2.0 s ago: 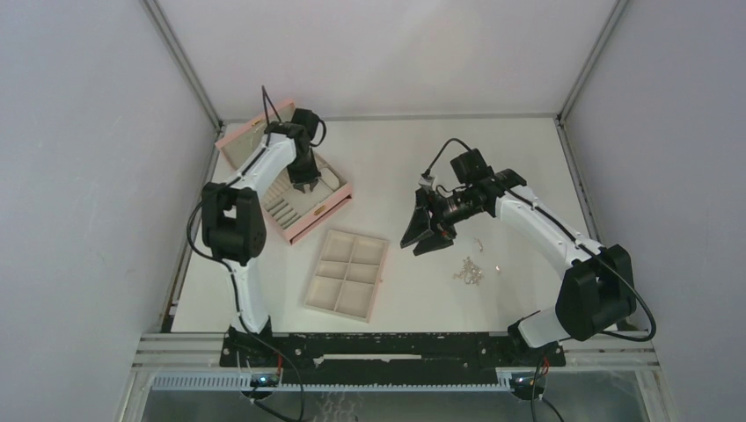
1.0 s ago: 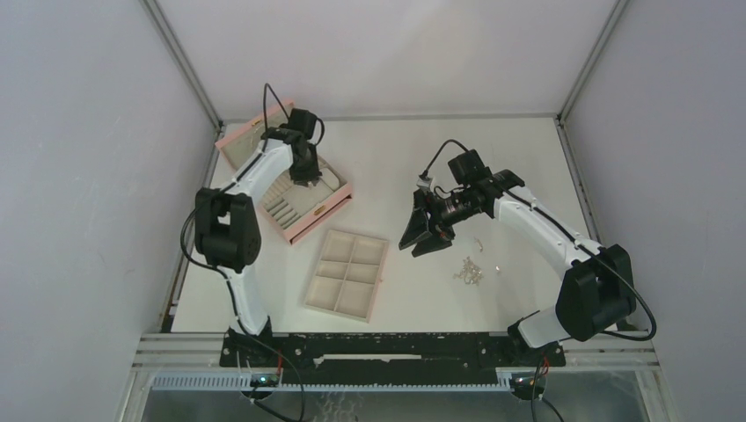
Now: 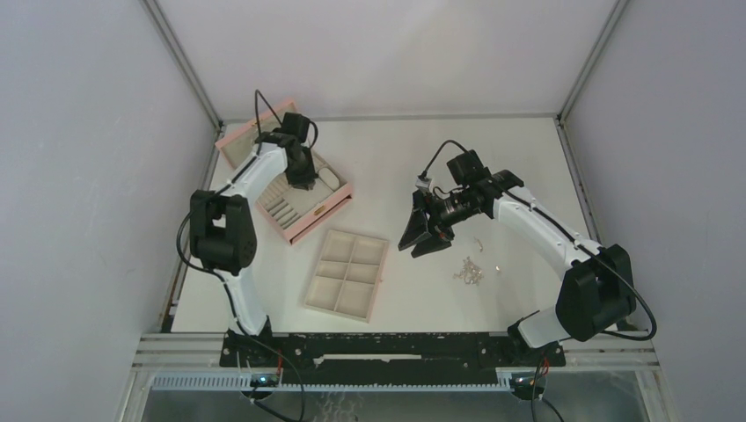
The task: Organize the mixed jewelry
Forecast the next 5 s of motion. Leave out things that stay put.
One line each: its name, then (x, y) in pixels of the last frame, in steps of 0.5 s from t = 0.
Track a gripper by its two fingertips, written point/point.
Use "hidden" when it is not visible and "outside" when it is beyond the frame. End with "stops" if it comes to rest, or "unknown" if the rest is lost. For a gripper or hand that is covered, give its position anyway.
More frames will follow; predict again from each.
robot's left gripper: (309, 187)/(311, 187) (309, 188)/(309, 188) (308, 187)/(308, 187) (303, 177)/(303, 177) (306, 183)/(306, 183) (304, 183)/(304, 183) (300, 185)/(300, 185) stops

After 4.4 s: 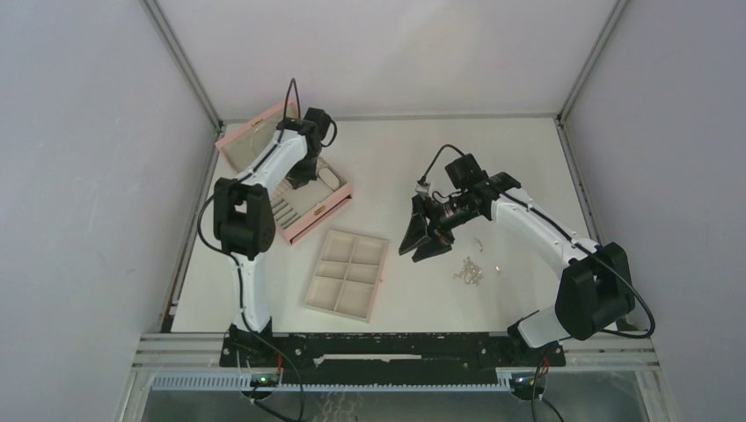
robot's left gripper: (295, 187)/(295, 187) (297, 189)/(297, 189) (296, 189)/(296, 189) (299, 177)/(299, 177) (278, 186)/(296, 186) (293, 188)/(300, 187) (292, 185)/(298, 183) (295, 188)/(301, 187) stops
robot's right gripper: (400, 251)/(412, 259) (401, 250)/(413, 258) (401, 250)/(413, 258) (393, 225)/(404, 225) (402, 216)/(415, 215) (407, 218)/(421, 218) (407, 221)/(420, 221) stops

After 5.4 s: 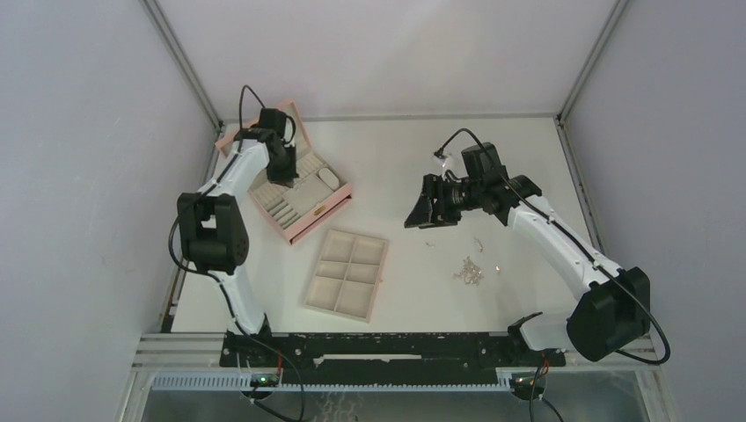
small silver earring: (295, 184) (296, 184) (297, 184) (297, 184) (297, 182) (300, 181) (308, 180) (346, 180) (360, 194) (361, 196) (362, 200)
robot's left gripper: (292, 185)/(292, 185) (293, 185)/(295, 185) (296, 188)/(299, 187) (297, 187)/(297, 187) (290, 185)/(290, 185) (294, 187)/(294, 187) (306, 175)/(306, 175) (351, 172)/(351, 172) (360, 183)/(360, 183) stops
robot's right gripper: (406, 224)/(418, 225) (405, 224)/(418, 226) (405, 225)/(418, 226) (405, 225)/(418, 226) (405, 225)/(418, 226) (405, 225)/(417, 227) (402, 217)/(414, 218) (398, 188)/(405, 185) (375, 197)/(376, 190) (361, 201)/(360, 195) (358, 199)/(358, 199)

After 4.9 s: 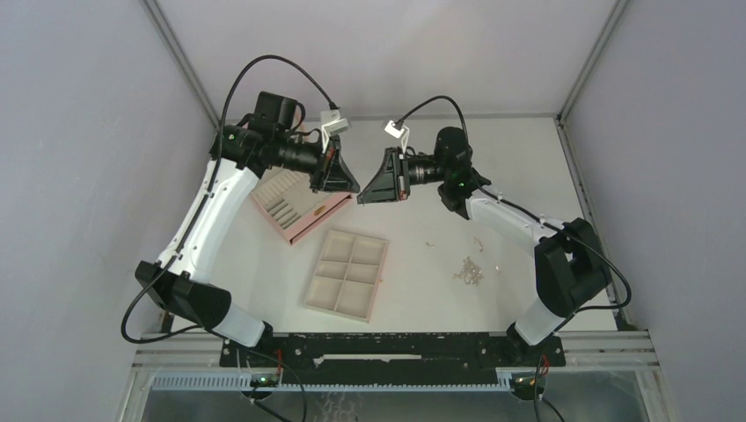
small silver earring: (360, 198) (366, 206) (374, 214) (374, 211) (374, 202) stops
robot's left gripper: (360, 189)/(360, 189) (359, 190)/(360, 195) (357, 194)/(360, 207) (355, 174)/(365, 182) (354, 177)/(371, 180) (367, 188)/(381, 188) (370, 192)/(379, 192) stops
robot's right gripper: (358, 199)/(358, 198) (363, 205)/(363, 205) (370, 213)/(370, 213) (369, 212)/(369, 212) (371, 204)/(371, 204) stops

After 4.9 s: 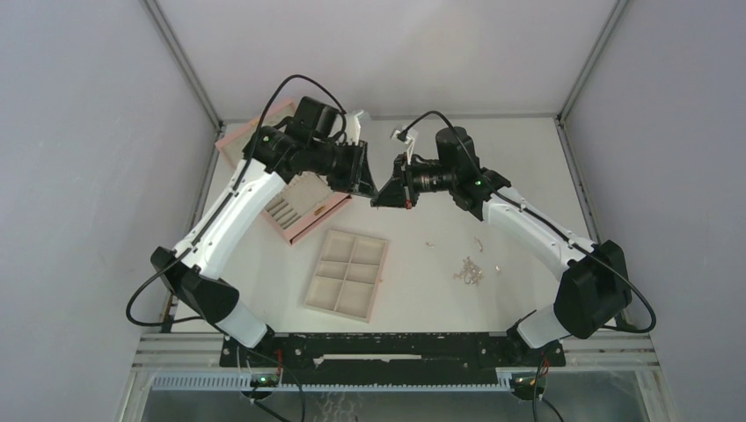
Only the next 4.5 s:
small silver earring: (374, 200) (374, 202) (374, 202) (372, 201) (362, 197) (342, 188) (310, 172) (299, 174) (298, 179) (300, 183)
robot's left gripper: (374, 194)/(377, 195) (373, 196)/(376, 196) (375, 196)/(375, 196) (375, 196)/(375, 196) (370, 193)/(370, 193) (342, 182)/(342, 182) (308, 158)/(308, 158) (299, 168)/(299, 168) (293, 172)/(293, 172) (297, 179)/(297, 179)
robot's right gripper: (371, 202)/(371, 202) (370, 203)/(370, 203) (370, 203)/(370, 203) (370, 204)/(370, 204) (371, 205)/(375, 200) (384, 210)/(388, 205) (386, 214)/(391, 209) stops

